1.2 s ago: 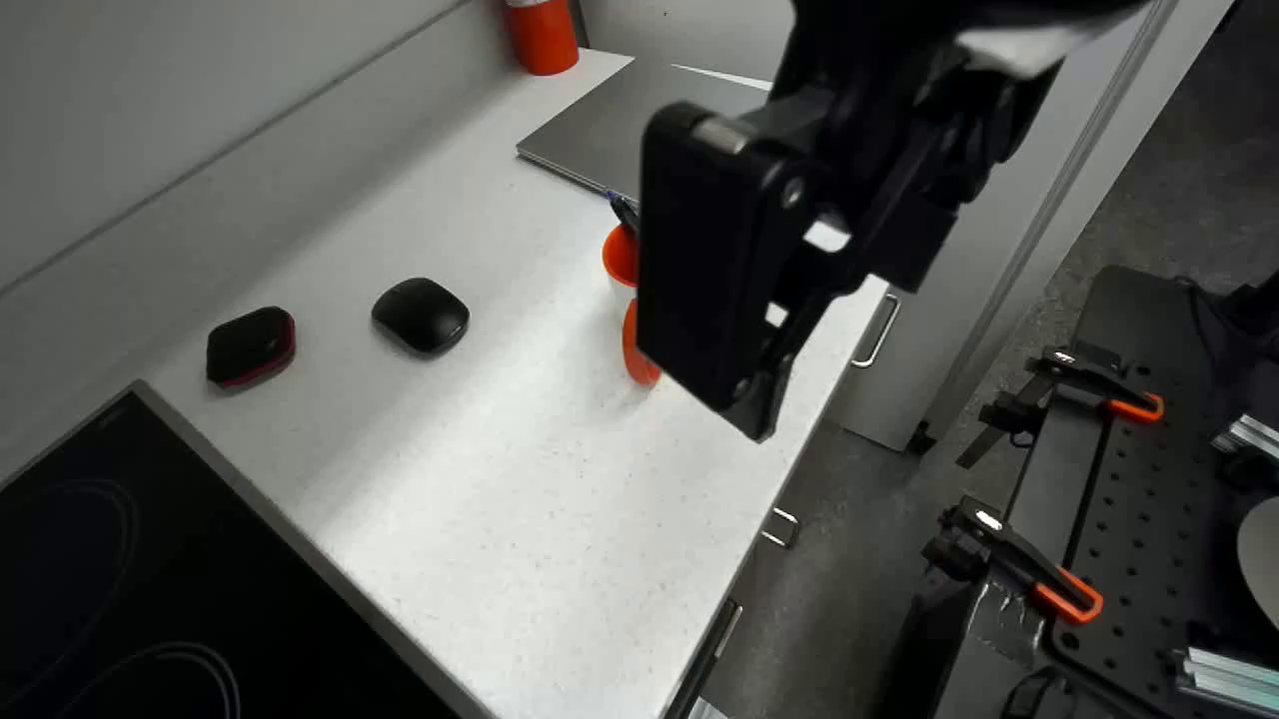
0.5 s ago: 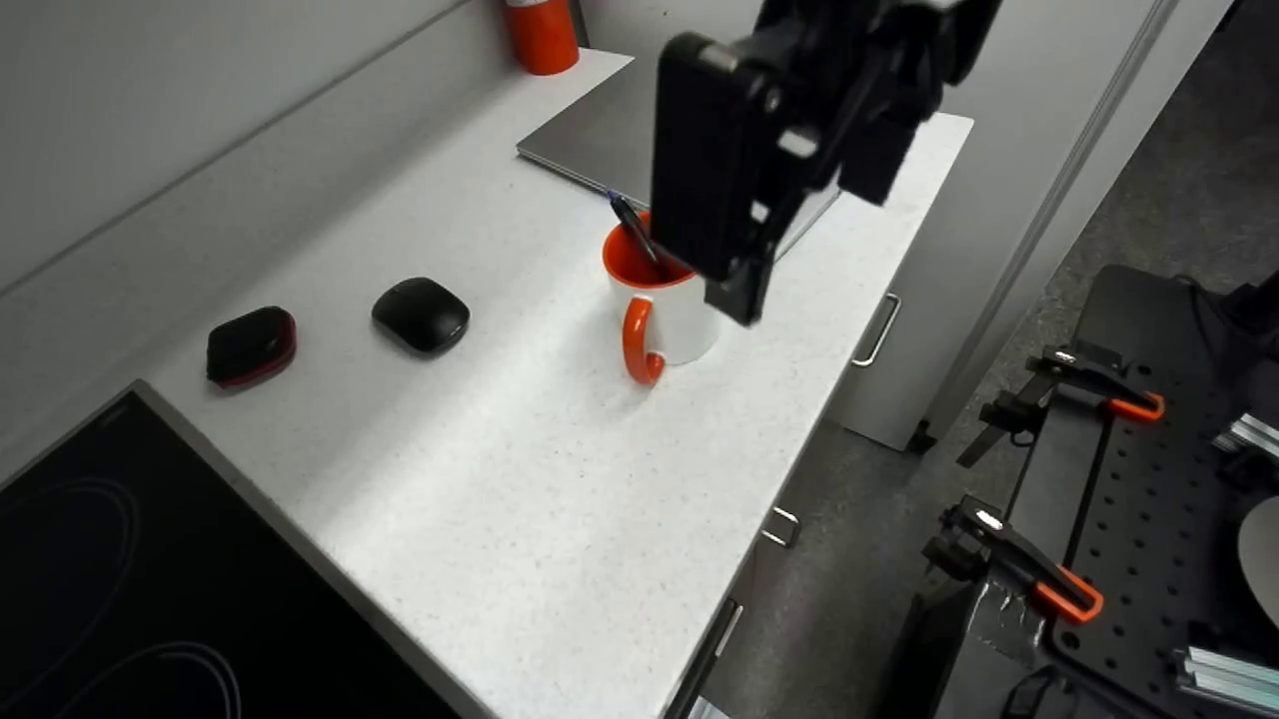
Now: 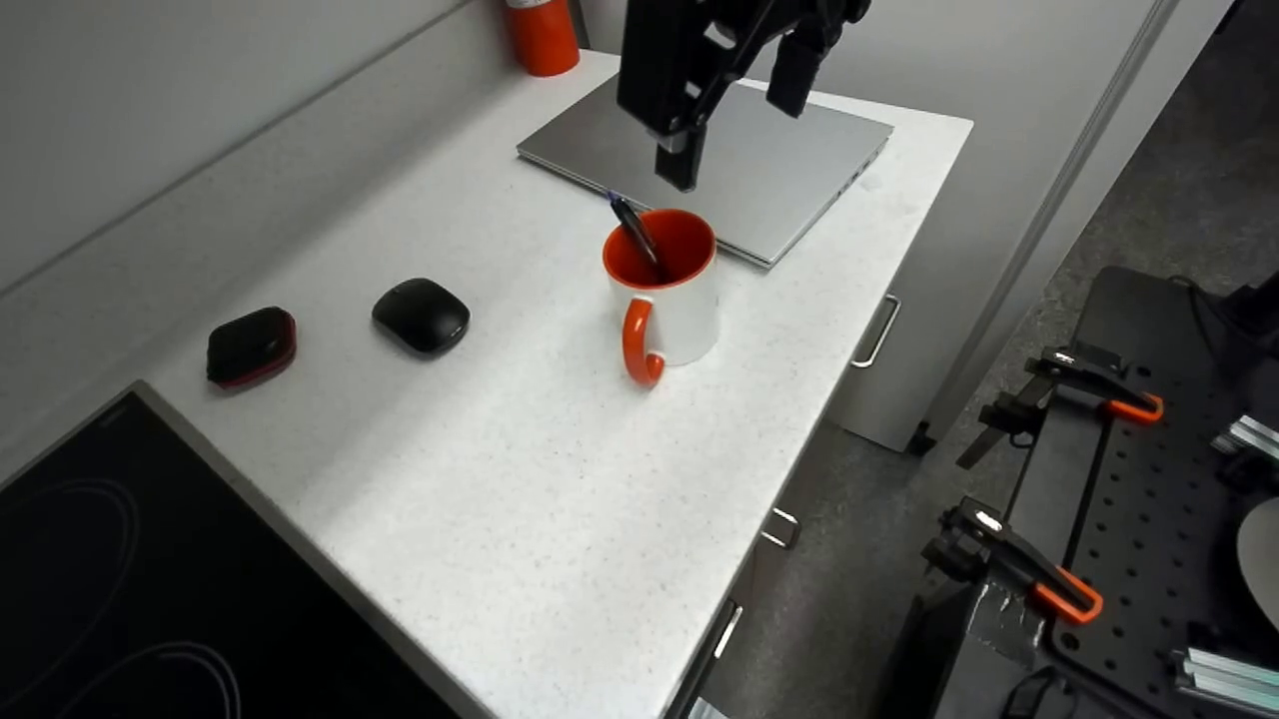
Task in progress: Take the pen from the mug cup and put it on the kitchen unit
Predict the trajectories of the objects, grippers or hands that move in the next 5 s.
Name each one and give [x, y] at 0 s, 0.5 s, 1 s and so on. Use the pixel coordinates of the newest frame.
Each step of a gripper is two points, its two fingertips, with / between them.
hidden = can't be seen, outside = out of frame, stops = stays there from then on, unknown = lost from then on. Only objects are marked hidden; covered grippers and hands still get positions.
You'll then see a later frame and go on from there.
black pen: [652, 258] [652, 258] [652, 258] [652, 258] [652, 258] [657, 254] [660, 245] [652, 186] [601, 177] [566, 254] [555, 361]
gripper: [778, 108]/[678, 174] [776, 128]/[678, 196] [733, 168]/[641, 229] [687, 176]/[598, 227] [666, 181]/[589, 221] [640, 193]/[615, 205] [632, 194]/[623, 198] [619, 117]/[608, 121] [562, 11]/[547, 12] [509, 200]/[495, 203] [501, 315]/[491, 321]

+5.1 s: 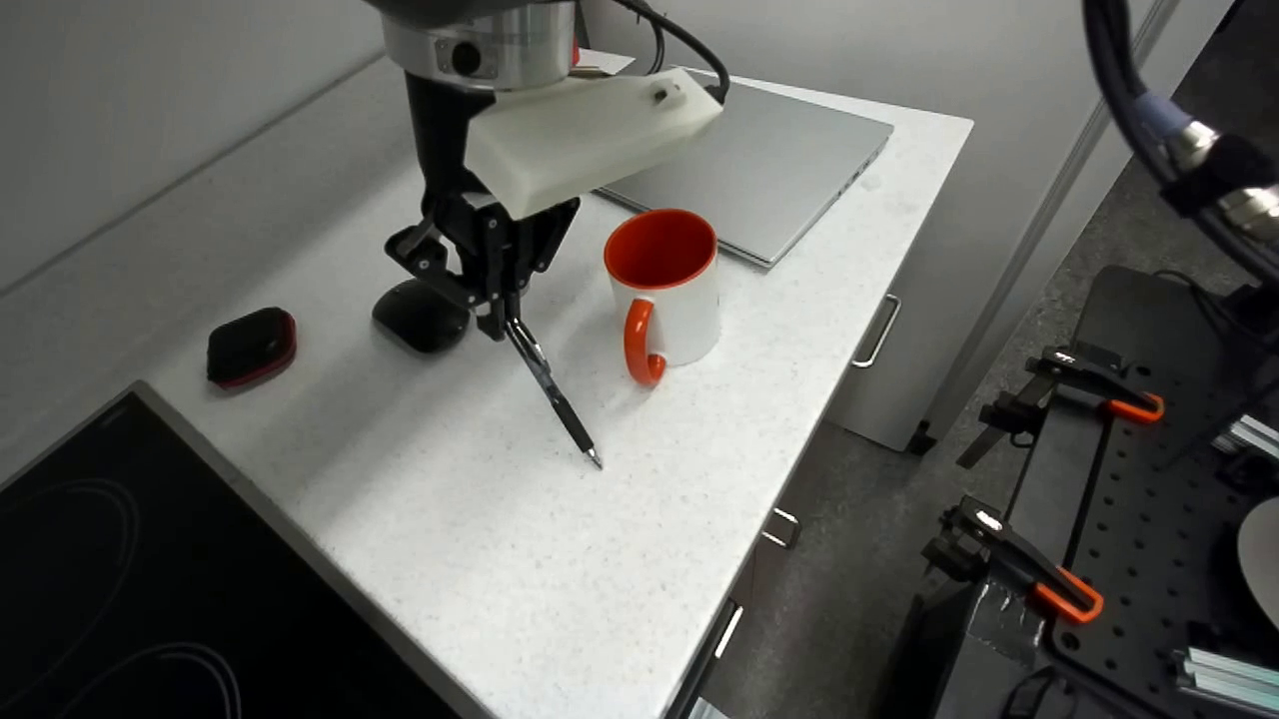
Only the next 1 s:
black pen: [552, 389] [578, 397] [580, 397]
gripper: [505, 325]/[495, 330] [524, 315]/[486, 340] [535, 288]/[452, 343]

